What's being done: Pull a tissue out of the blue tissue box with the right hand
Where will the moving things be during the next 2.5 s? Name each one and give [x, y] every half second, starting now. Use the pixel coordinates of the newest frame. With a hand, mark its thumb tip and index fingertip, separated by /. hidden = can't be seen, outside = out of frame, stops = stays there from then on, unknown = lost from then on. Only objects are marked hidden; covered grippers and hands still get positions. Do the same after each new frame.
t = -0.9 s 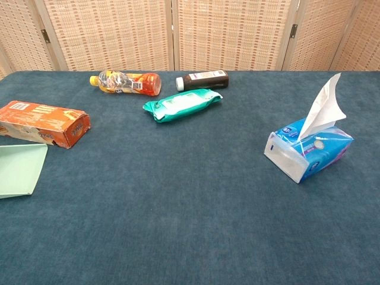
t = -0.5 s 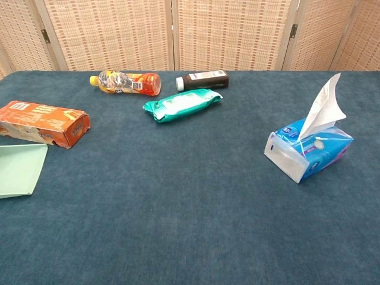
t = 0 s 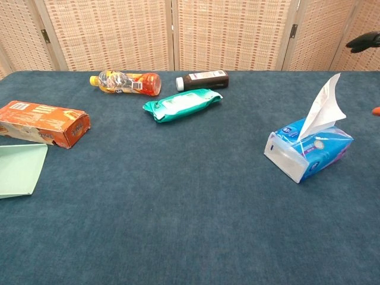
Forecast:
white tissue: [322, 110] [321, 111] [338, 121] [349, 98] [356, 124] [359, 175]
white tissue: hidden hidden hidden [317, 121] [322, 122] [325, 118]
right robot hand: [373, 112]/[347, 45] [312, 123]/[296, 93] [325, 121]/[346, 113] [331, 76]/[362, 66] outside outside

